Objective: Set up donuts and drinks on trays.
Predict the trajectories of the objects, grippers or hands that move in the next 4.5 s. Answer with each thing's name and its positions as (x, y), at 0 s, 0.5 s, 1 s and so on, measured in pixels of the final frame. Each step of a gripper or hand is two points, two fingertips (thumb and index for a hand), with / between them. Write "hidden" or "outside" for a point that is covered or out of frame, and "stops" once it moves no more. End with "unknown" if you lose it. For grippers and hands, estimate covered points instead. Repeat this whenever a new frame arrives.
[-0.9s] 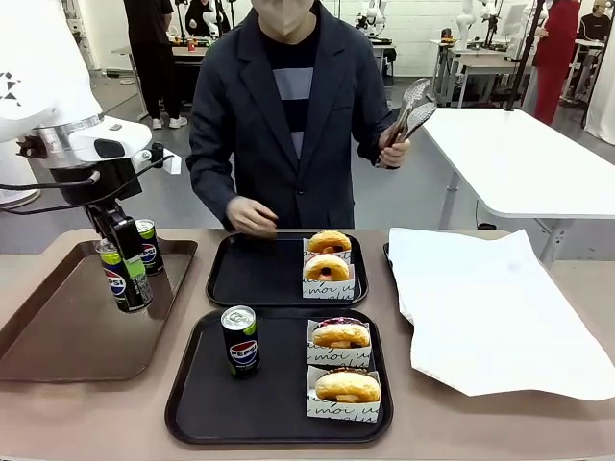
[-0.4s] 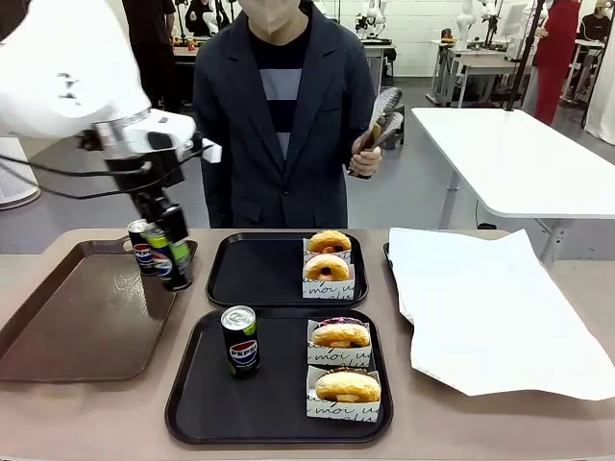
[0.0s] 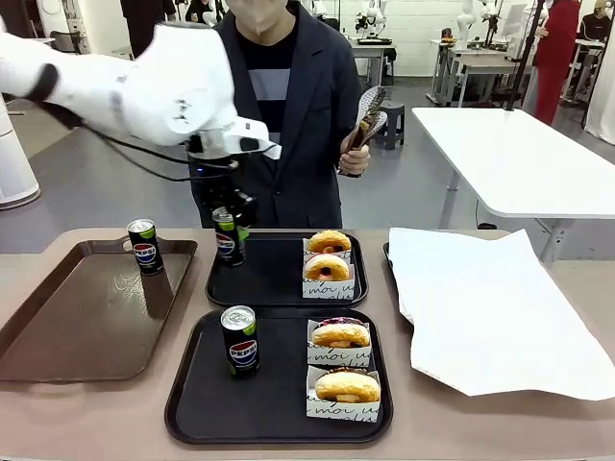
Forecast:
black Pepsi can: (229, 237) (246, 238) (248, 245) stops
metal serving tongs: (363, 128) (362, 133) (372, 139) (381, 146) (380, 161) stops
human hand on the right: (343, 150)/(349, 153) (341, 154)/(346, 157) (351, 158)/(357, 163) (360, 163)/(365, 171) (362, 170)/(368, 178) stops
robot's left gripper: (240, 238)/(223, 227) (262, 238)/(244, 228) (265, 250)/(238, 236) (264, 241)/(235, 225) (237, 244)/(203, 230) (220, 260)/(184, 247) (190, 213)/(153, 219) (85, 184)/(67, 218) (30, 212)/(32, 251) (22, 234)/(29, 274)

